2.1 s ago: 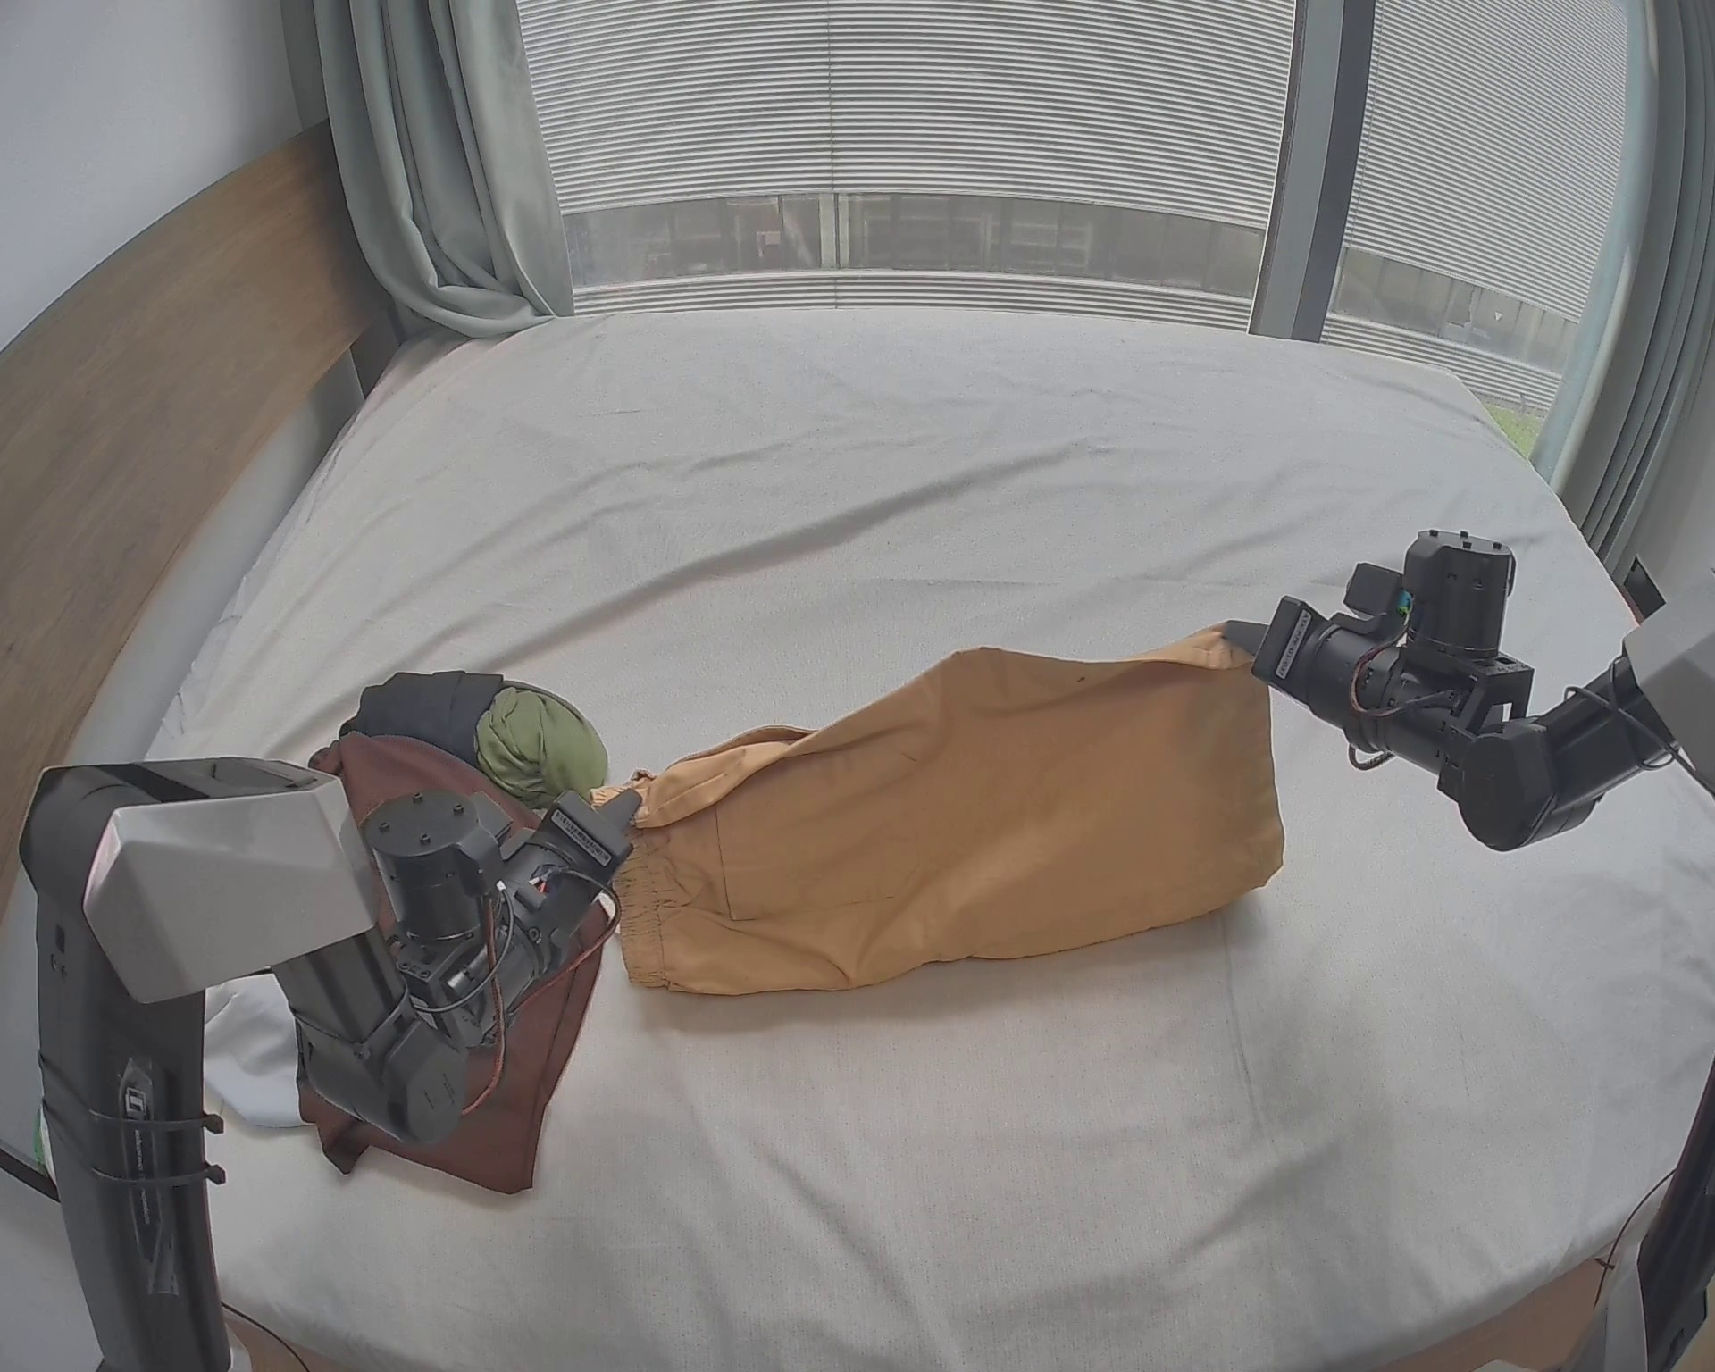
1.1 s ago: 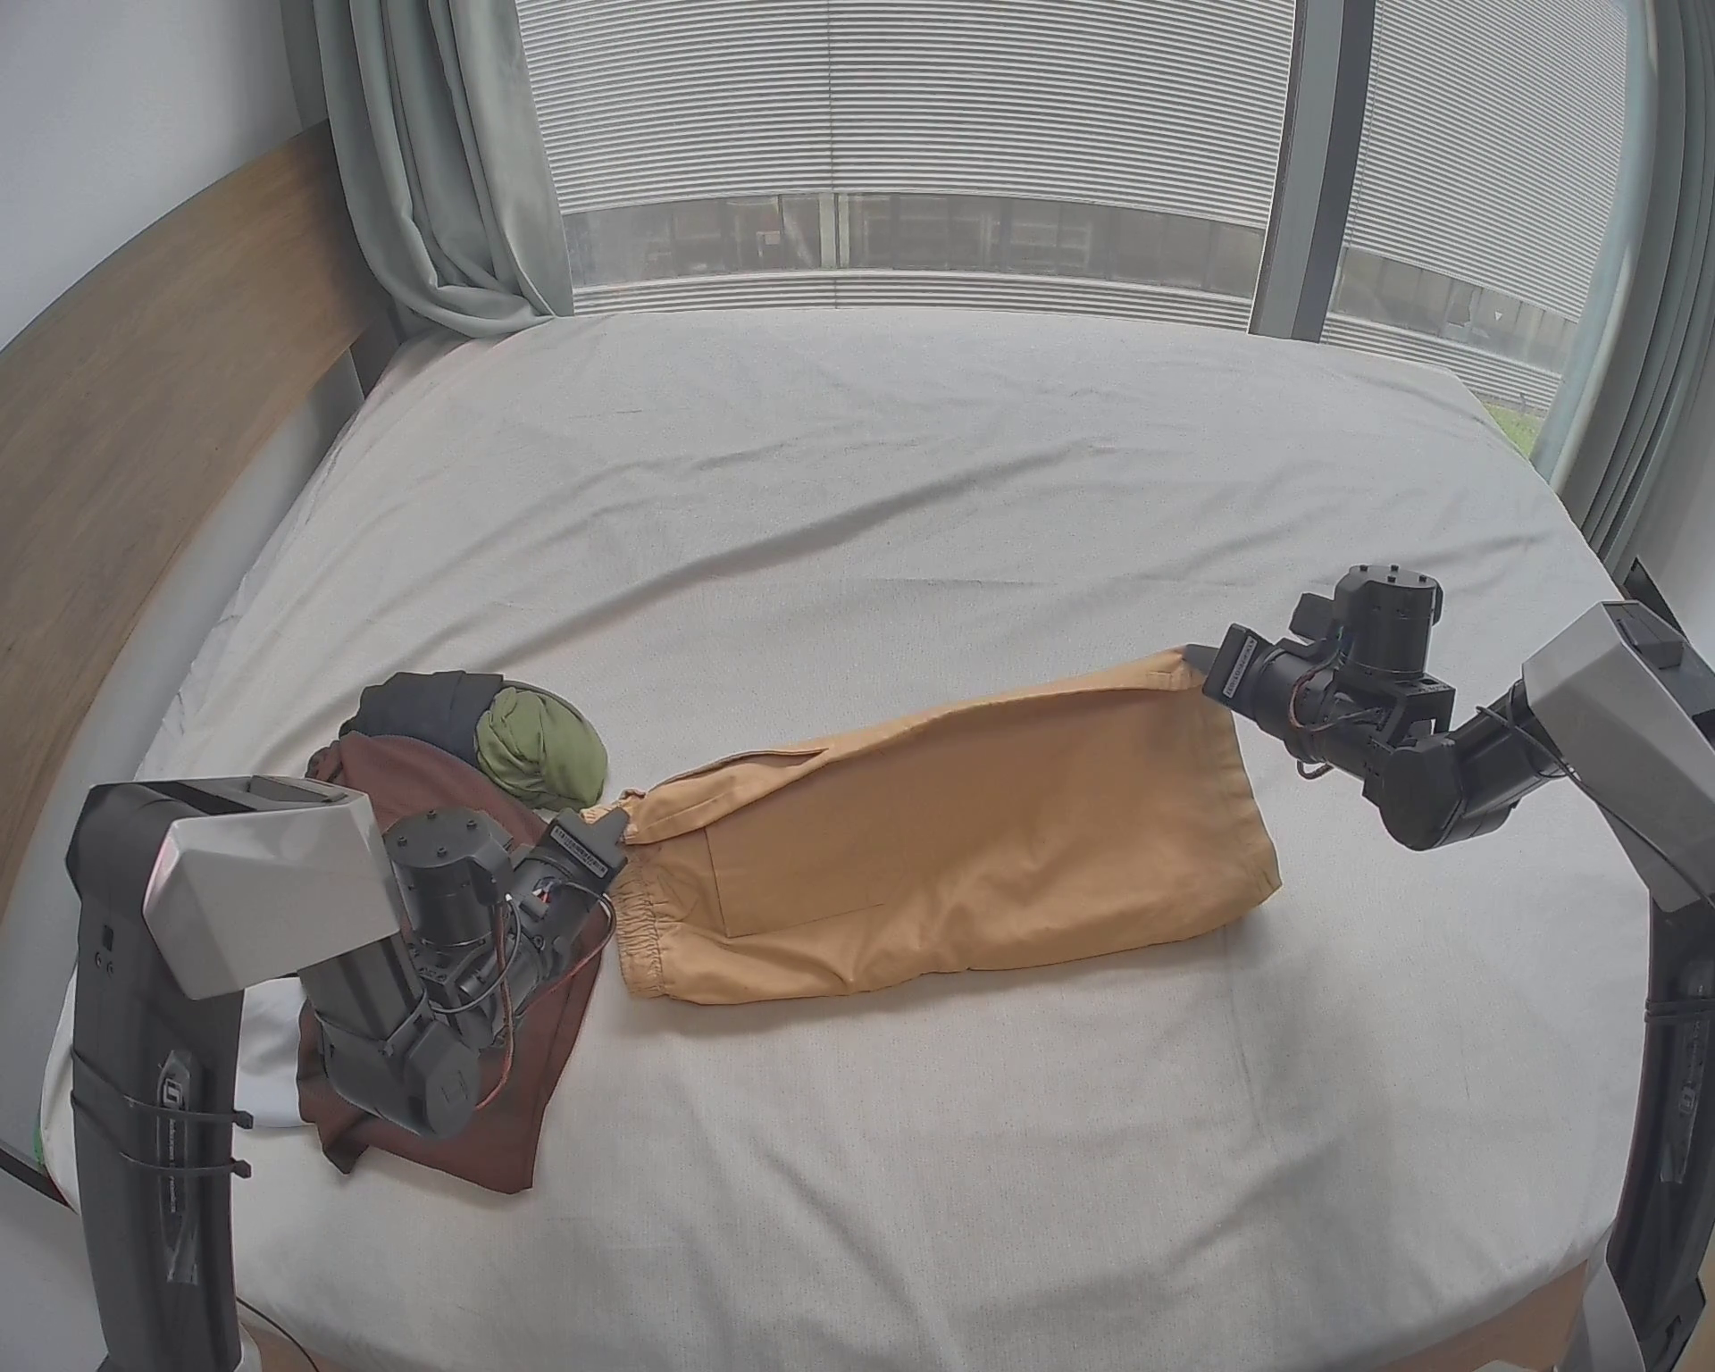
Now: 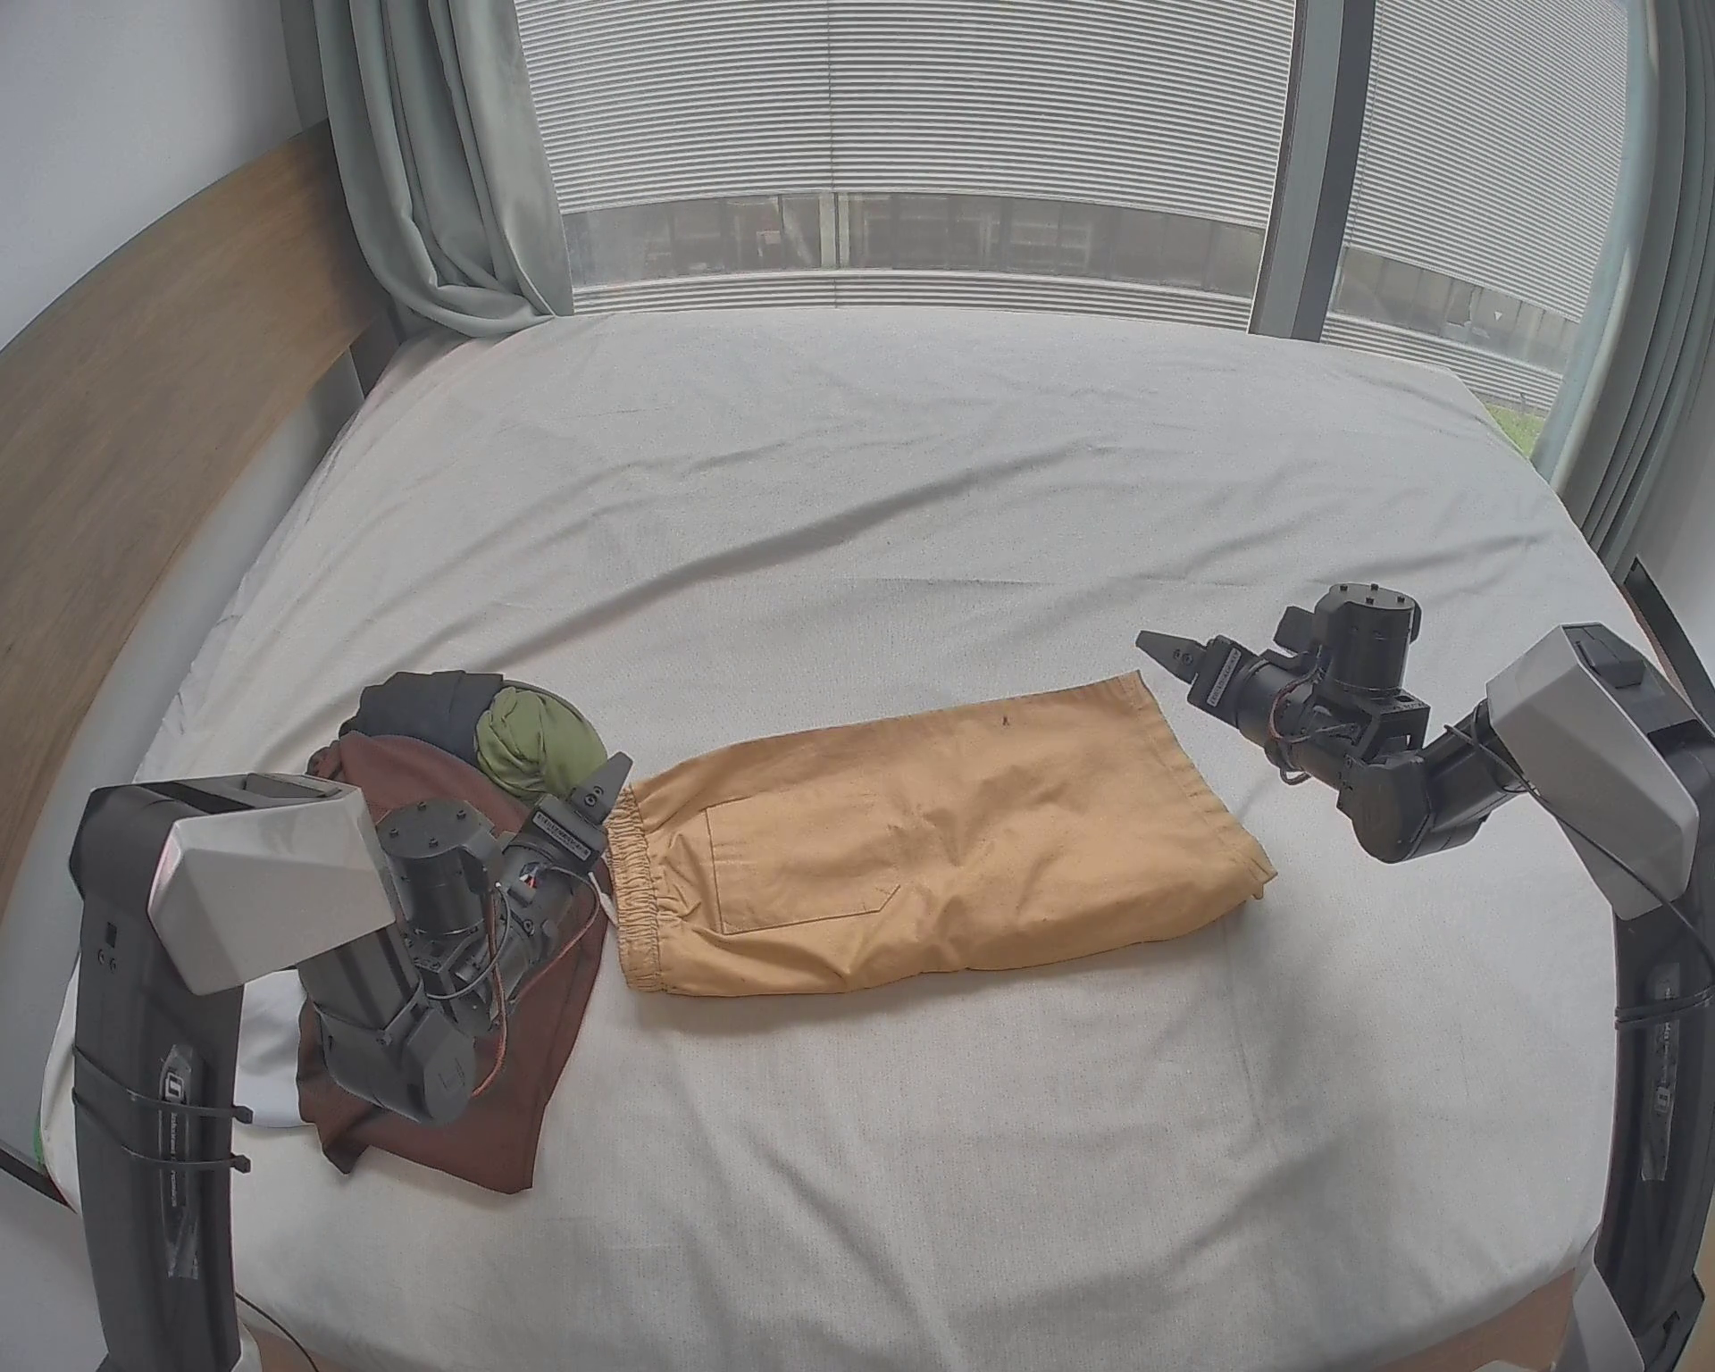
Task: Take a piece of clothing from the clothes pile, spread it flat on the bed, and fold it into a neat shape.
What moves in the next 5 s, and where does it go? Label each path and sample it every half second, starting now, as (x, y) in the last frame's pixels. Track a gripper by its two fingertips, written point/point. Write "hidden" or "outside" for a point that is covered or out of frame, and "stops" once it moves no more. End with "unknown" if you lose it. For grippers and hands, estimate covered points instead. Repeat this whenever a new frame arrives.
tan shorts: (941, 849) (941, 849) (941, 849) (941, 849) (941, 849) (941, 849) (941, 849) (941, 849) (953, 868) (974, 908) (1002, 953)
robot's left gripper: (570, 836)/(624, 760) (581, 821)/(638, 742) (591, 850)/(688, 809) (554, 874)/(672, 879) (538, 880)/(659, 894) (536, 883)/(657, 897) (535, 880)/(656, 894) (536, 881)/(657, 894) (537, 889)/(658, 902) (541, 902)/(662, 916) (549, 920)/(667, 934)
robot's right gripper: (1146, 636)/(1217, 675) (1165, 688)/(1243, 729) (1205, 791)/(1283, 827) (1195, 840)/(1272, 877) (1167, 890)/(1244, 929) (1119, 892)/(1190, 939) (1072, 865)/(1136, 913) (1079, 866)/(1120, 902) (1109, 905)/(1114, 909) (1153, 951)/(1158, 954) (1191, 1020)/(1196, 1022)

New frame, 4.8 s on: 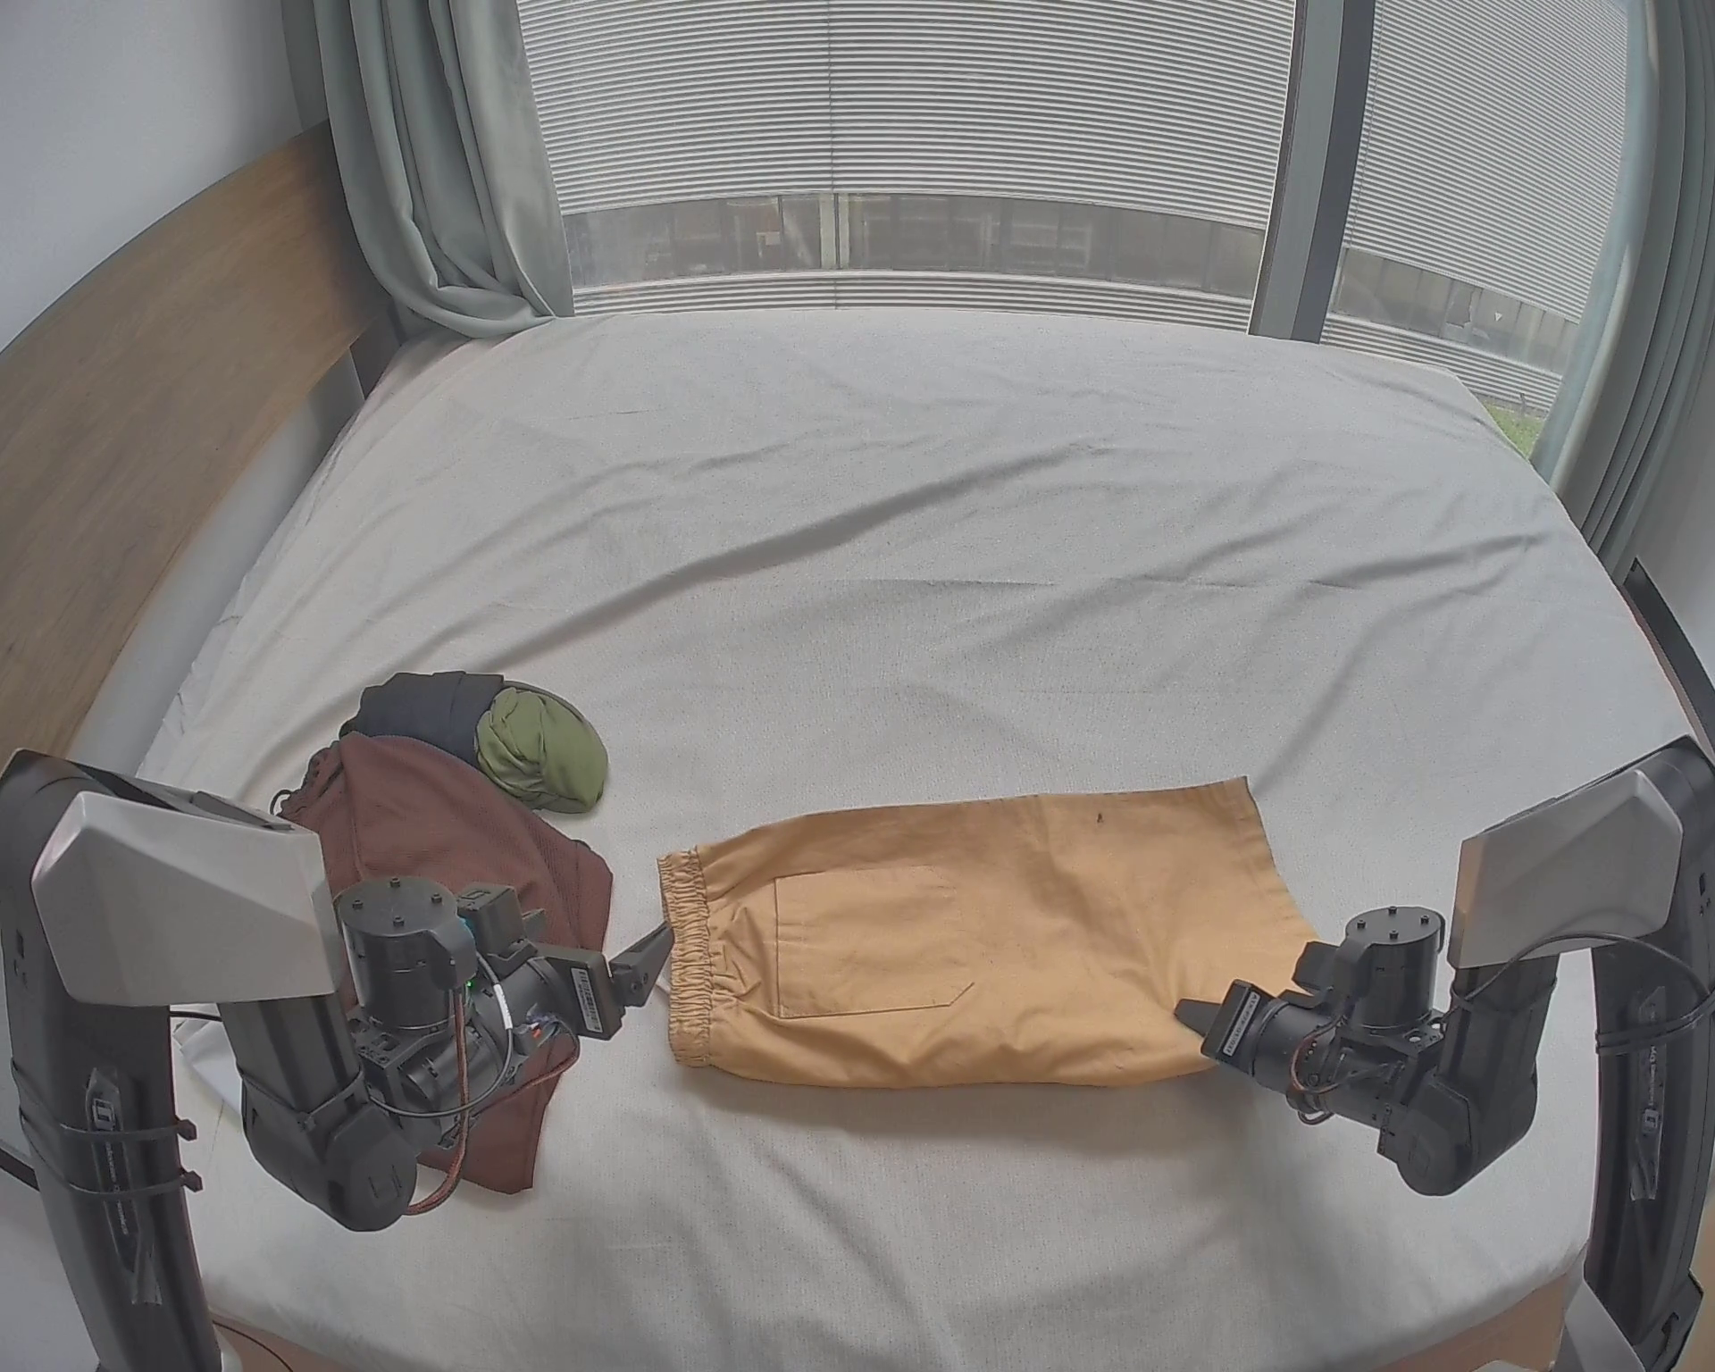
tan shorts: (997, 943) (1010, 967) (1014, 973) (1018, 978) (1018, 978) (1018, 978) (1019, 977) (1021, 975) (1018, 973) (1000, 968) (963, 980)
robot's left gripper: (545, 912)/(664, 926) (559, 932)/(676, 947) (570, 936)/(684, 950) (602, 903)/(714, 909) (629, 945)/(732, 932) (667, 984)/(763, 962) (707, 1000)/(800, 975) (734, 985)/(822, 952) (747, 965)/(758, 959) (731, 945)/(742, 938) (680, 975)/(692, 971)
robot's right gripper: (1183, 1002)/(1188, 1005) (1196, 1038)/(1202, 1040) (1168, 1077)/(1252, 1093) (1129, 1146)/(1219, 1138) (1104, 1086)/(1188, 1076) (1108, 1068)/(1191, 1060) (1106, 1066)/(1189, 1058) (1104, 1068)/(1187, 1060) (1103, 1071)/(1187, 1063) (1109, 1059)/(1192, 1054) (1115, 1048)/(1197, 1046)

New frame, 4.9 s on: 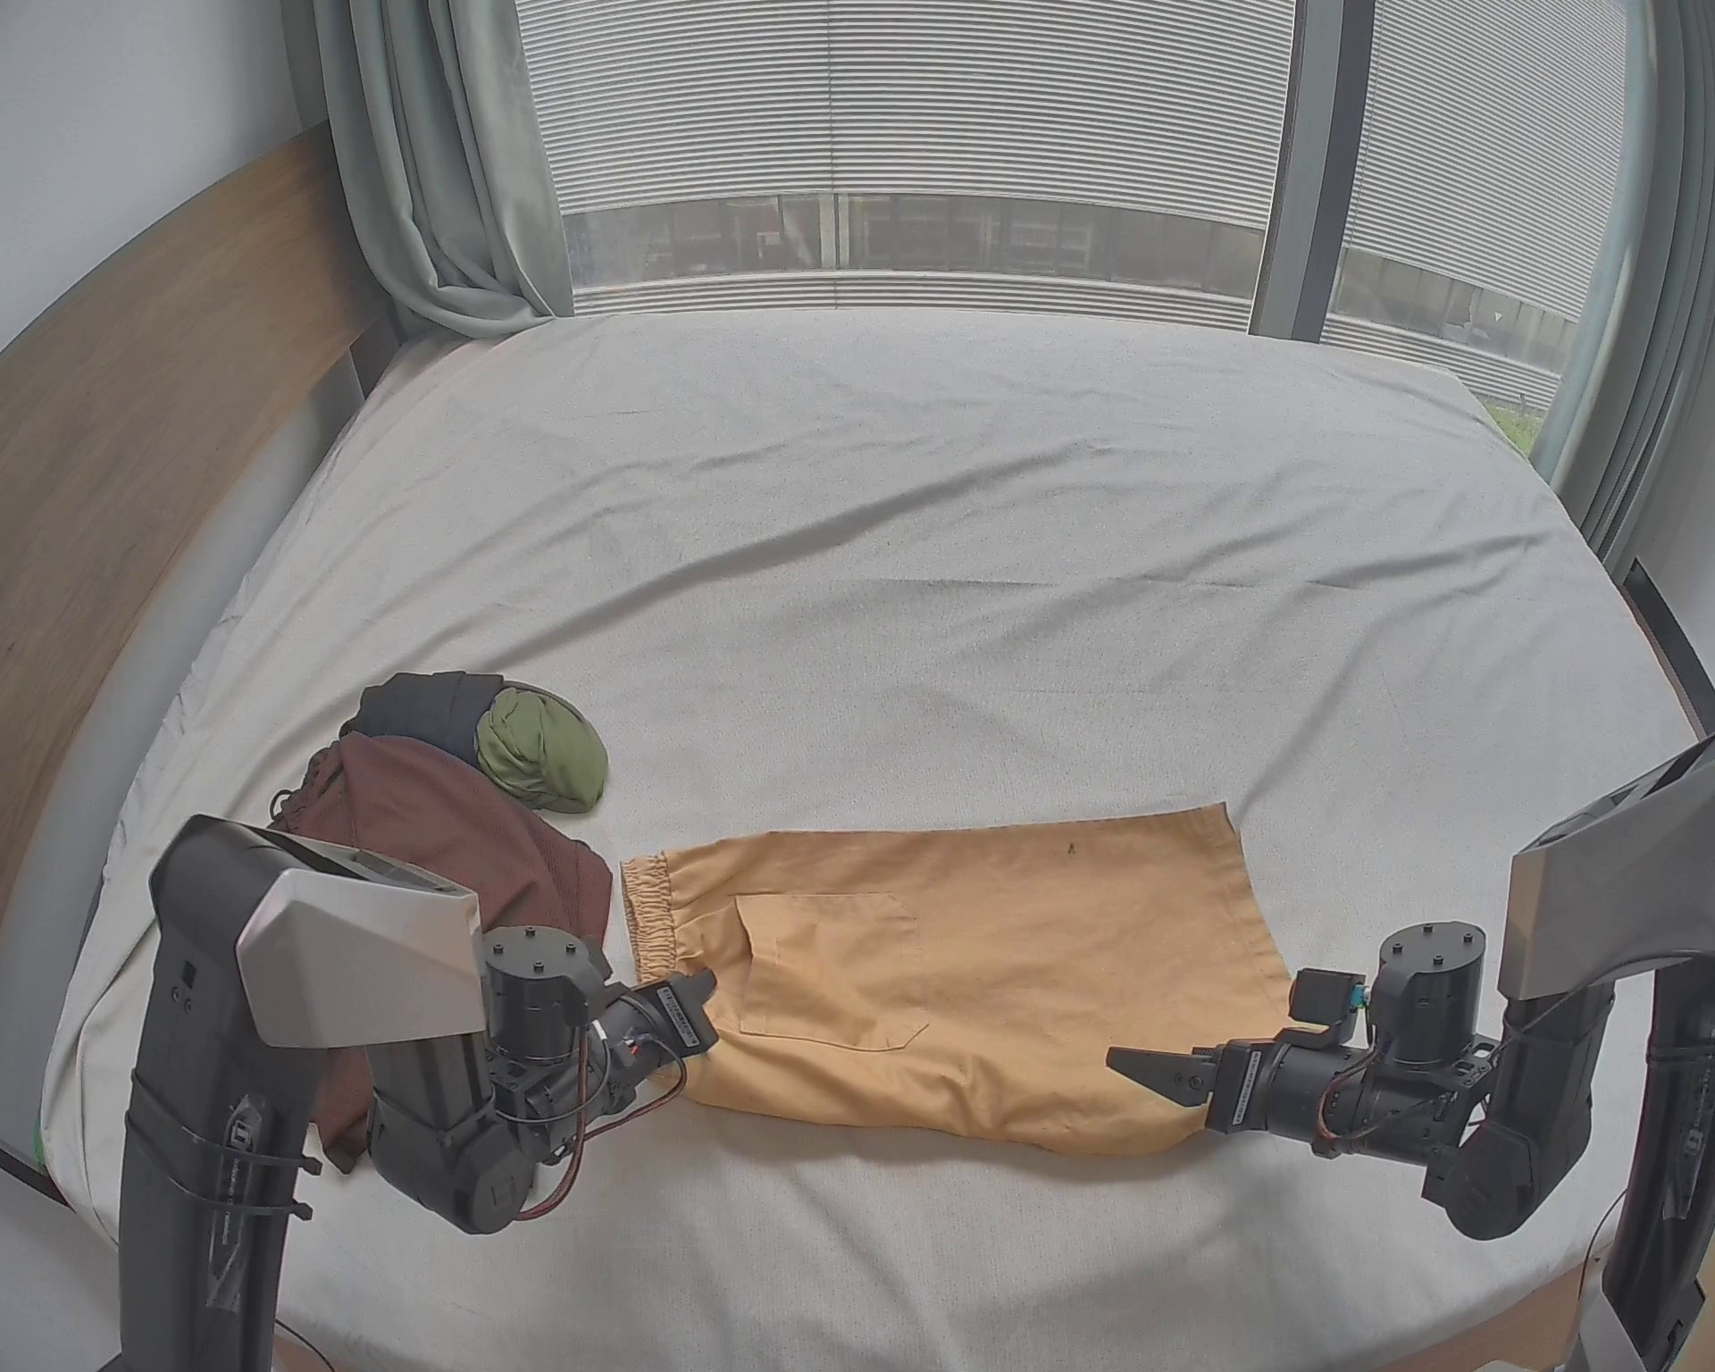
tan shorts: (970, 981) (936, 977) (932, 973) (949, 970) (973, 965) (1008, 965) (1042, 975) (1056, 986) (1062, 996) stops
robot's left gripper: (693, 974)/(706, 970) (651, 958)/(664, 954) (608, 936)/(620, 931) (673, 902)/(686, 898) (776, 865)/(790, 861) (879, 851)/(893, 847) (972, 870)/(987, 867) (1032, 899)/(1047, 896) (1068, 925)/(1084, 922) (1017, 932)/(1133, 910) (944, 933)/(1062, 912)
robot's right gripper: (1115, 1048)/(1197, 1047) (1109, 1051)/(1192, 1053) (1101, 1067)/(1184, 1067) (1096, 1072)/(1179, 1072) (1098, 1069)/(1181, 1070) (1118, 1027)/(1199, 1033) (1185, 920)/(1260, 941) (1196, 904)/(1270, 926) stops

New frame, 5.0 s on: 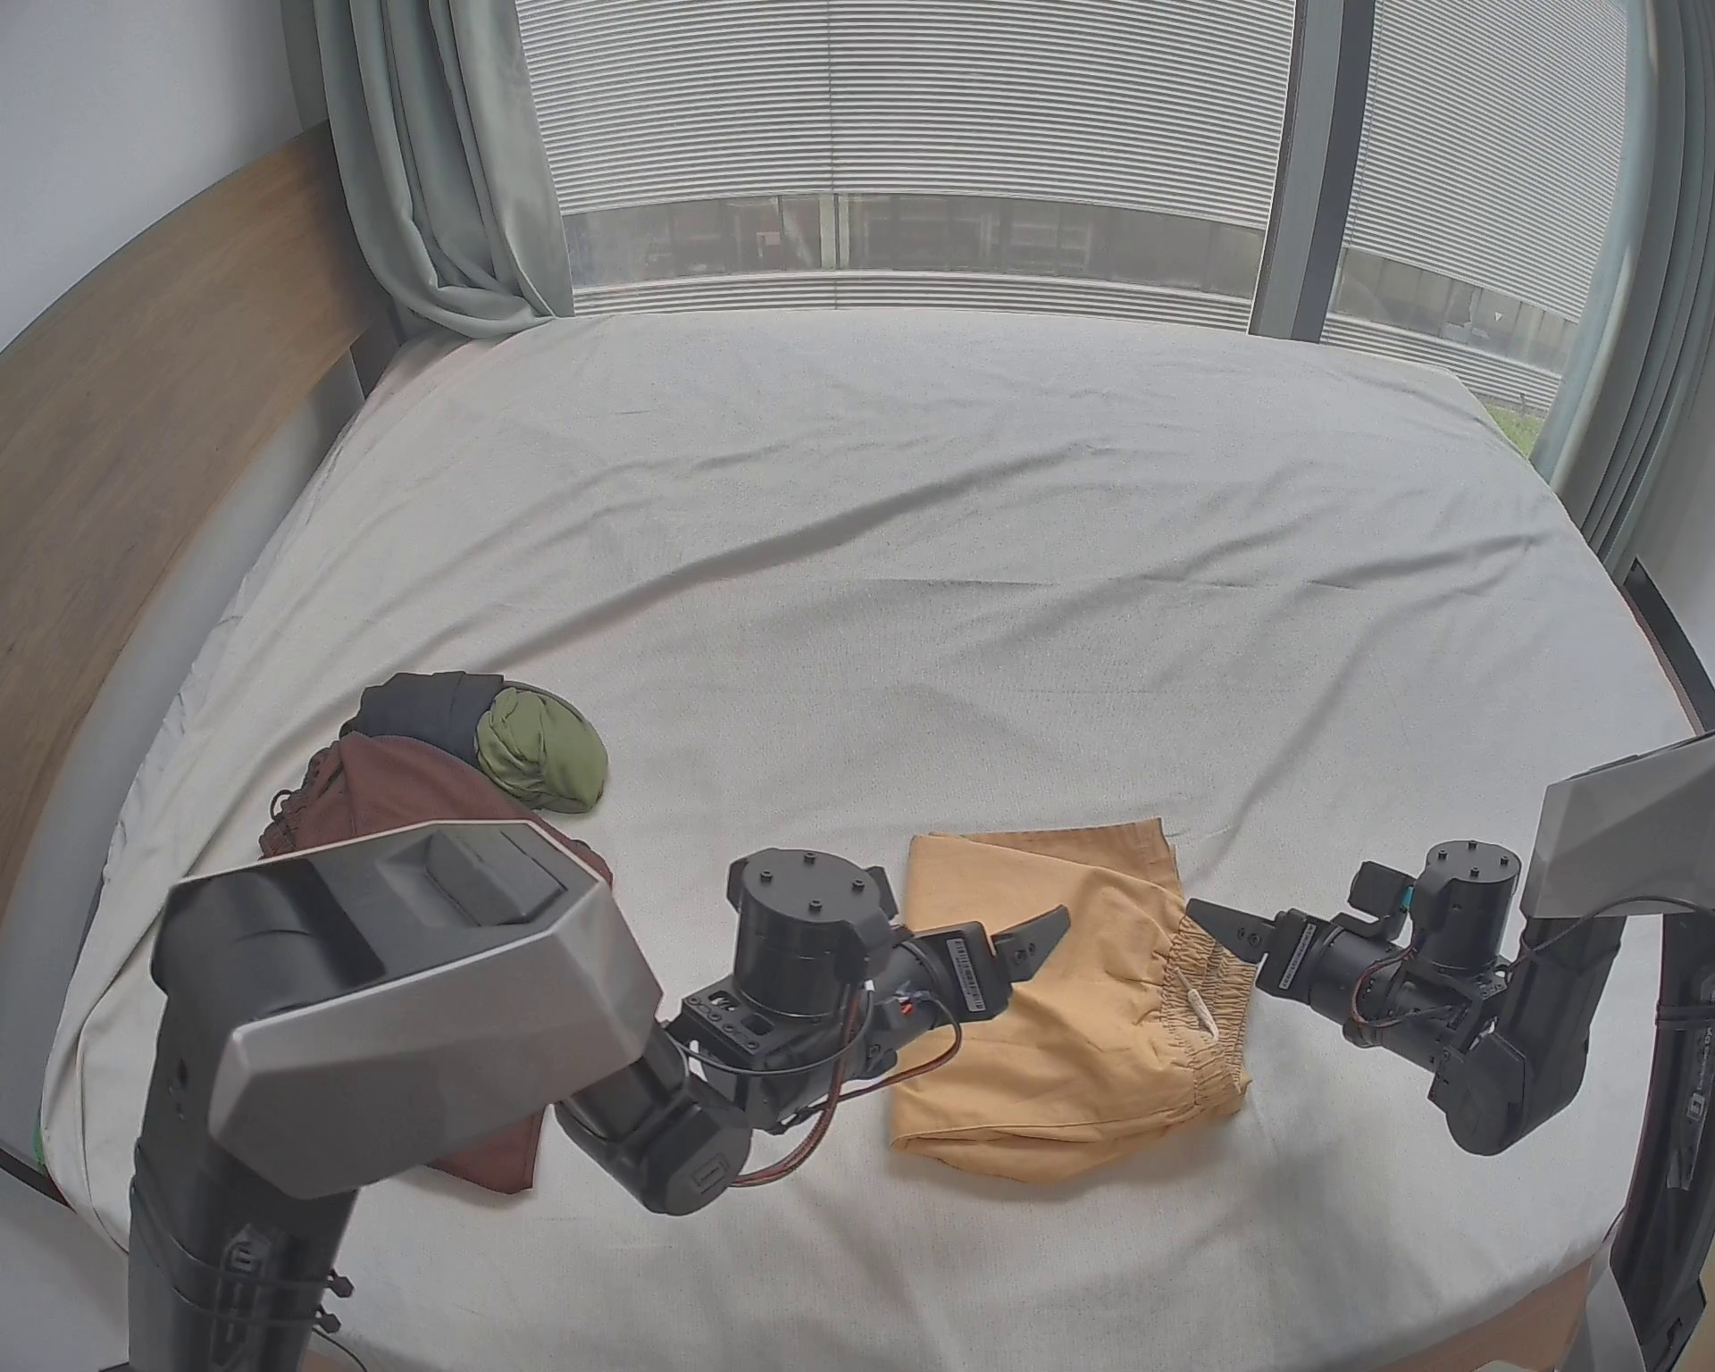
tan shorts: (1064, 1005) (1064, 1005) (1064, 1005) (1064, 1005) (1064, 1005) (1064, 1005) (1064, 1005) (1065, 1005) (1060, 998) (1042, 981) (1008, 921)
robot's left gripper: (944, 933)/(1062, 912) (784, 915)/(899, 894) (591, 891)/(694, 891) (496, 920)/(608, 975) (473, 965)/(583, 1032) (479, 976)/(588, 1044) stops
robot's right gripper: (1195, 901)/(1270, 924) (1184, 908)/(1260, 929) (1173, 918)/(1251, 937) (1176, 928)/(1254, 946) (1193, 1000)/(1277, 1004) (1175, 1054)/(1259, 1057) (1130, 1067)/(1211, 1083) (1119, 1064)/(1197, 1080) (1140, 1059)/(1157, 1062) (1112, 987)/(1128, 990) (1076, 878)/(1091, 881)

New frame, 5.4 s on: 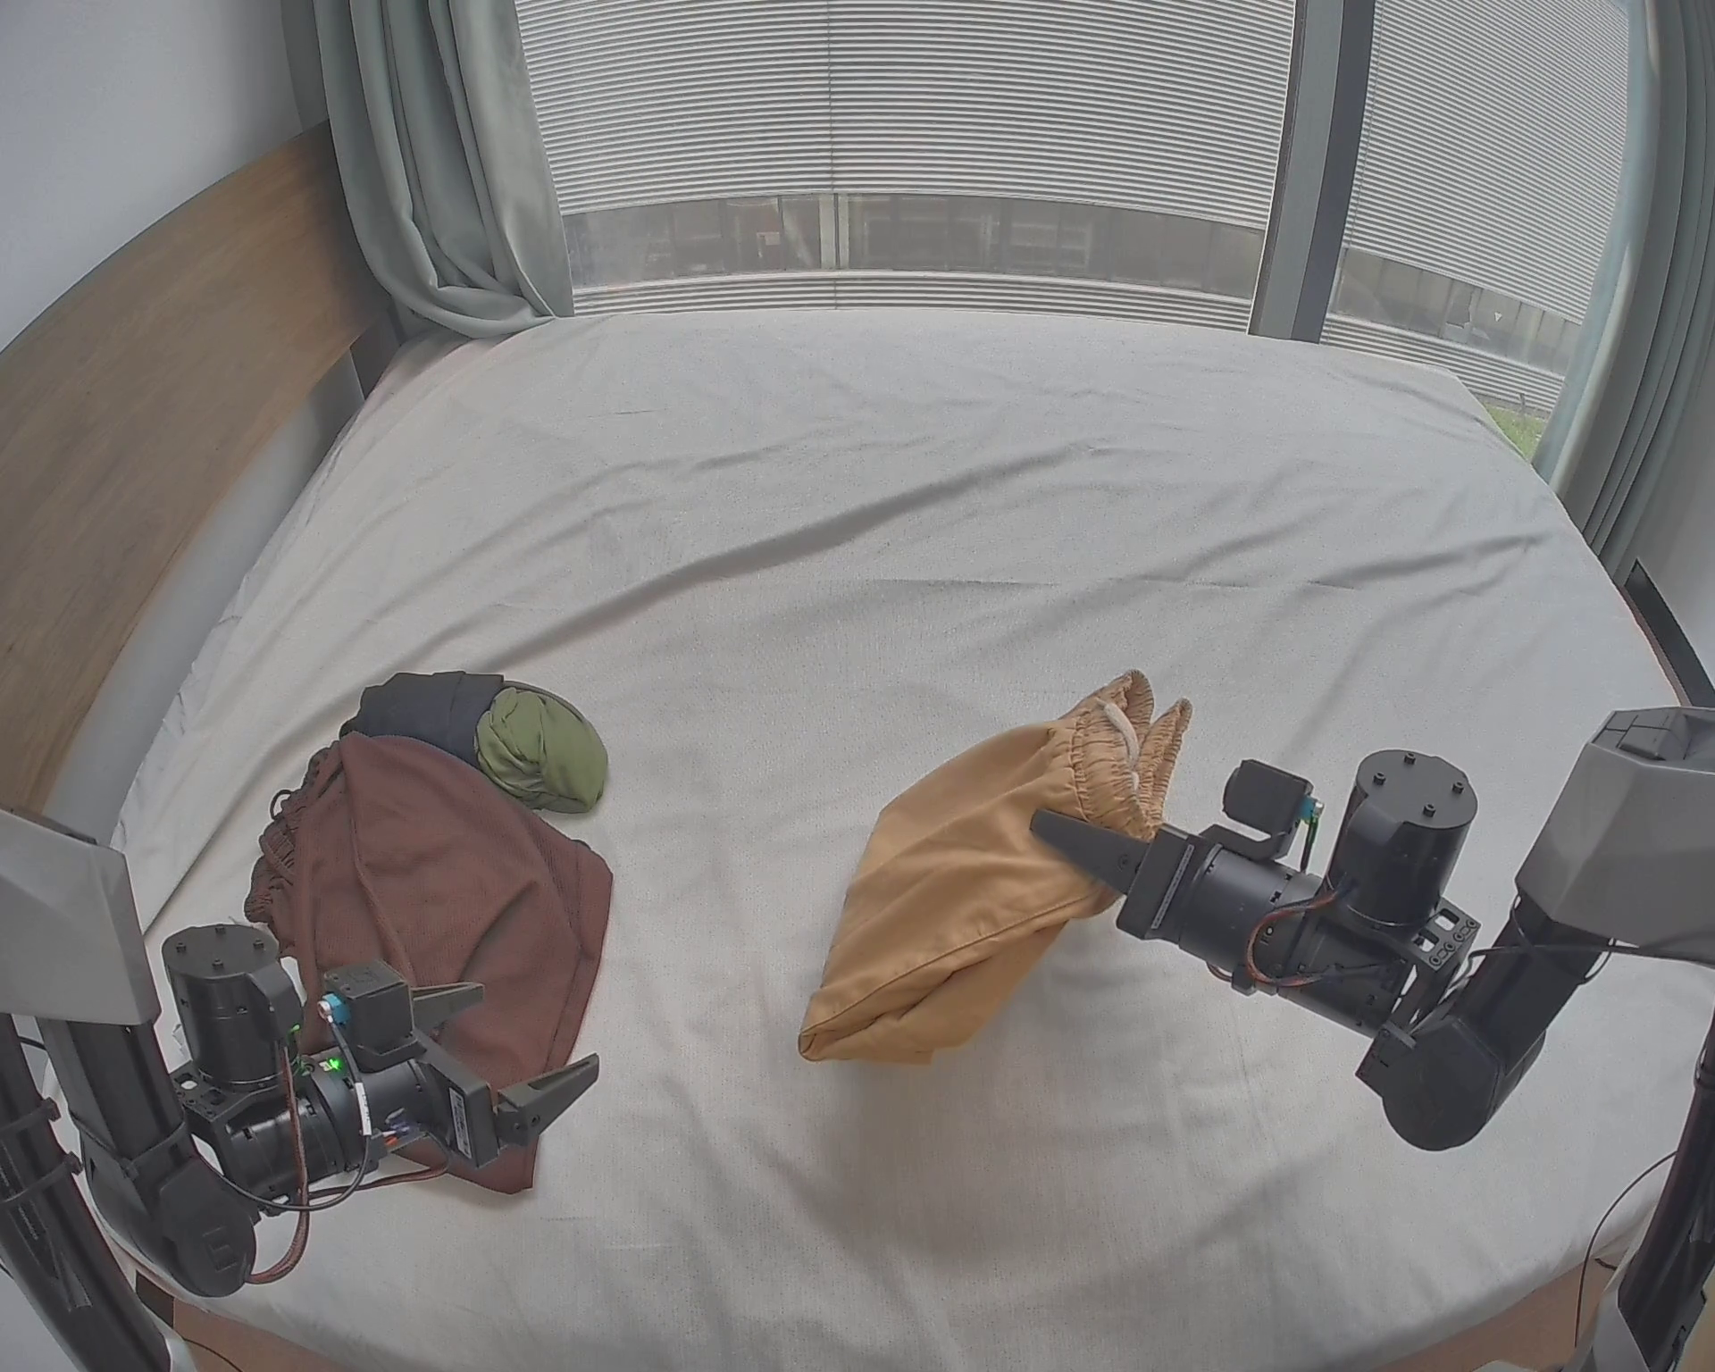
tan shorts: (981, 874) (943, 793) (915, 743) (885, 698) (862, 669) (870, 712) (892, 781) (902, 790) (912, 798) stops
robot's right gripper: (1043, 815)/(1058, 819) (1004, 720)/(1019, 726) (969, 652)/(984, 661) (928, 625)/(944, 634) (904, 583)/(920, 592) (907, 658)/(923, 665) (983, 783)/(998, 790) (984, 815)/(1042, 838) (1052, 722)/(1126, 753) (975, 713)/(1056, 739) (966, 788)/(1047, 807)

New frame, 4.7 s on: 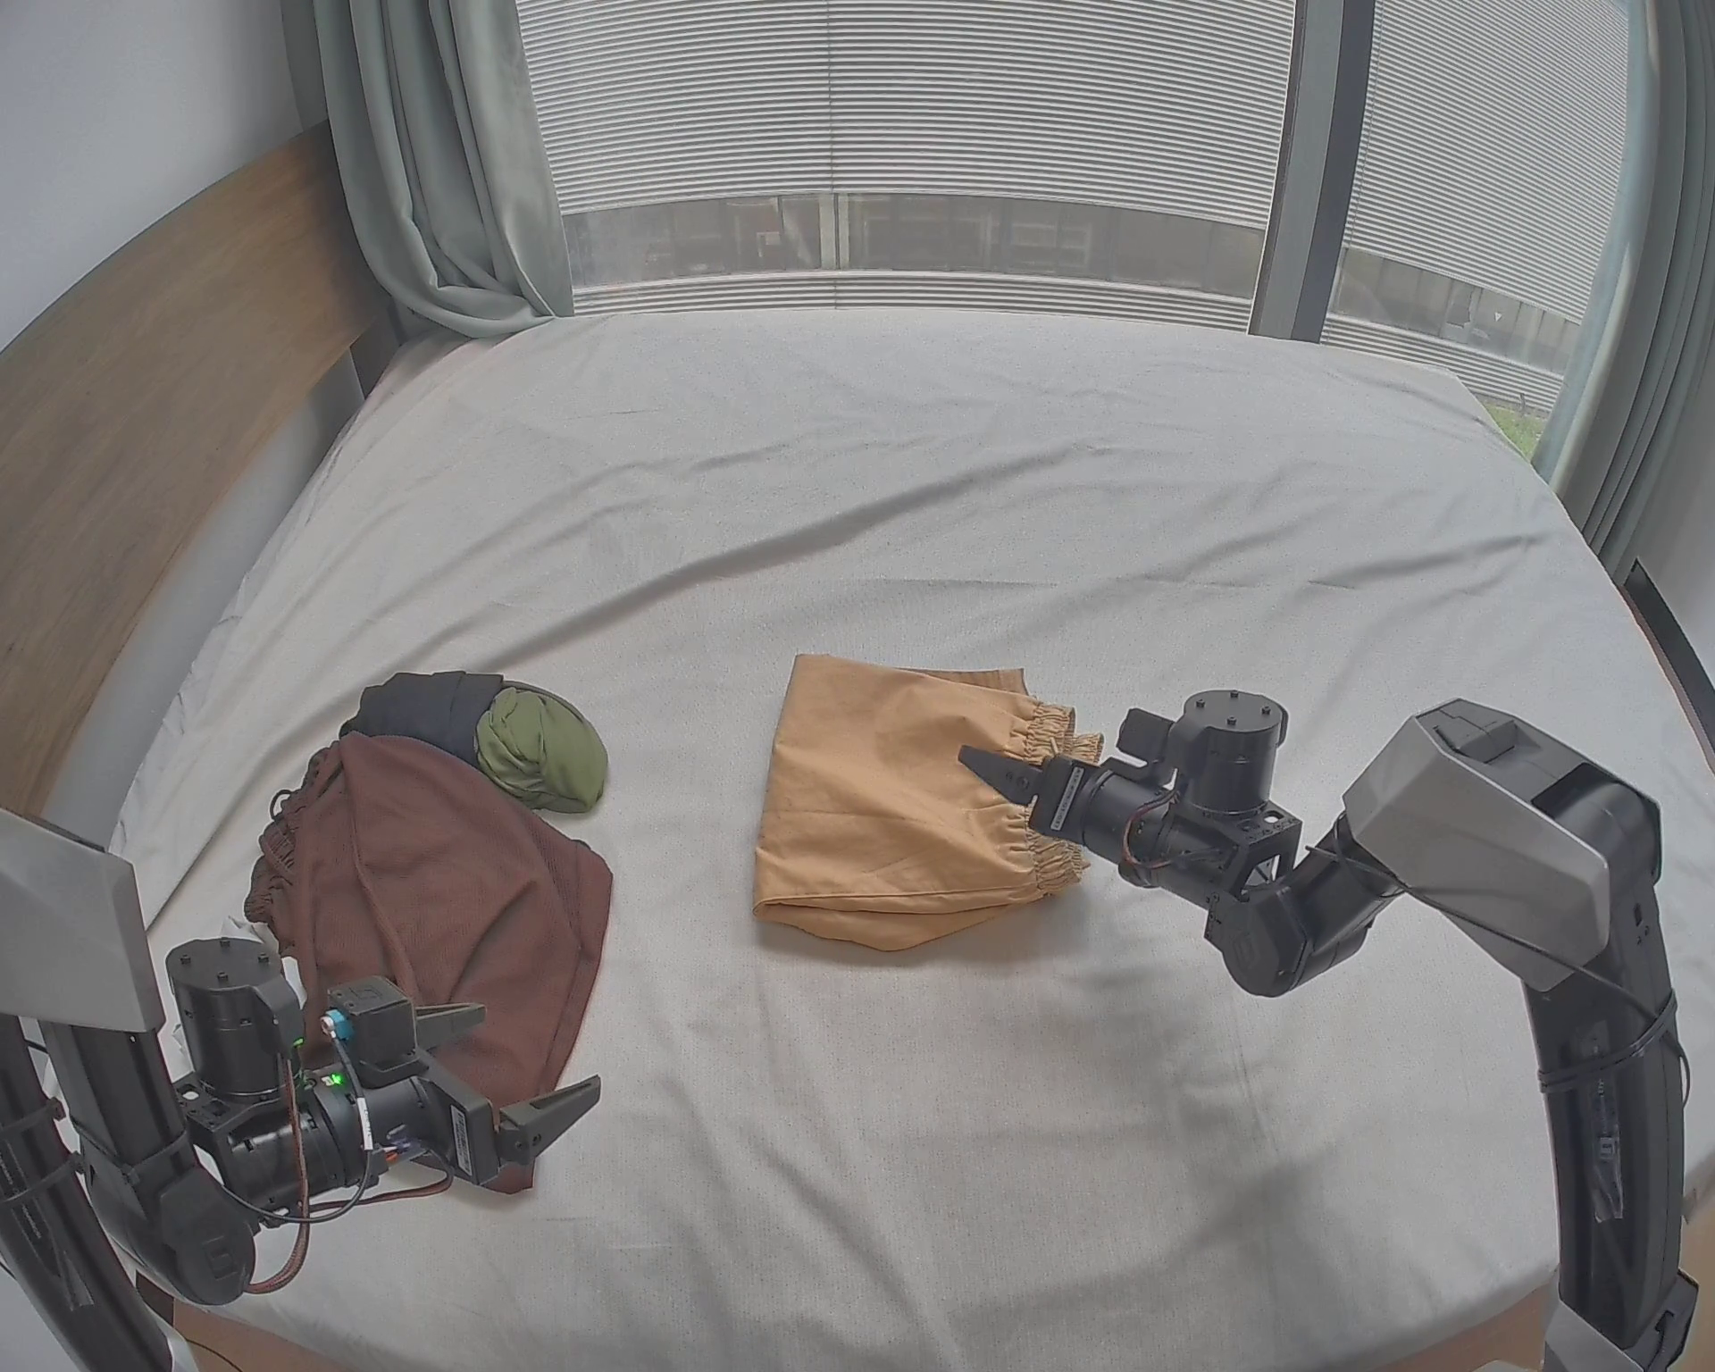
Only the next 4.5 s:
robot's left gripper: (485, 1010)/(593, 1082) (484, 1009)/(593, 1081) (494, 993)/(604, 1067) (498, 947)/(614, 1040) (512, 919)/(623, 1044) (530, 957)/(641, 1133) (326, 1092)/(434, 1260) (178, 1164)/(295, 1296) (122, 1146)/(242, 1255) (83, 1137)/(202, 1226)
robot's right gripper: (968, 746)/(1049, 768) (969, 790)/(1051, 809) (1030, 789)/(1126, 790) (1209, 873)/(1309, 832) (1395, 851)/(1482, 818) (1520, 833)/(1598, 803) (1630, 875)/(1696, 834) (1634, 1140)/(1687, 1033) (1644, 1101)/outside (1661, 1099)/outside

